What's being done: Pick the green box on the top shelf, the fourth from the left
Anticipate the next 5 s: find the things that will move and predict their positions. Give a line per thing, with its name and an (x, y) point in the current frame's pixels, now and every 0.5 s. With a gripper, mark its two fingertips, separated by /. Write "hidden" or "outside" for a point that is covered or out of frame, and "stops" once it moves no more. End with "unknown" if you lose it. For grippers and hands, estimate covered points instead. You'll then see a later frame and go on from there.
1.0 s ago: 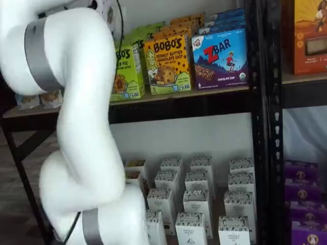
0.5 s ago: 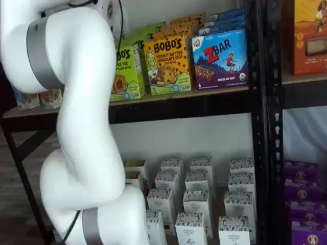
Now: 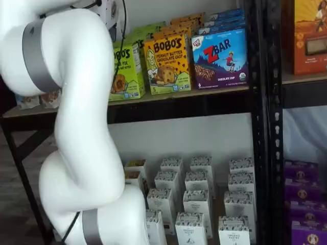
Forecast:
white gripper with black fingers: (101, 52)/(115, 46) (109, 48)/(123, 43) (113, 52)/(126, 46) (116, 55)/(129, 49) (116, 58)/(129, 53) (115, 62)/(128, 56) (114, 65)/(128, 59) (117, 66)/(130, 60) (117, 66)/(130, 60) (119, 67)/(129, 62) (120, 69)/(127, 63)

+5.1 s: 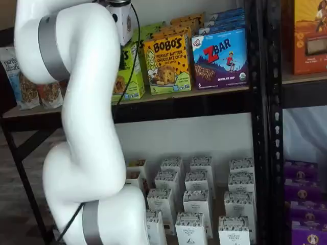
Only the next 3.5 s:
green Bobo's apple pie box: (121, 73) (121, 73) (121, 72) (120, 72) (119, 72) (117, 71) (115, 73) (117, 78)
white gripper with black fingers: (121, 69)/(127, 64) (123, 69)/(126, 65) (123, 69)/(126, 65) (122, 68)/(125, 64) (120, 67)/(124, 63) (118, 66)/(122, 62) (115, 66)/(120, 62) (118, 71)/(122, 66)

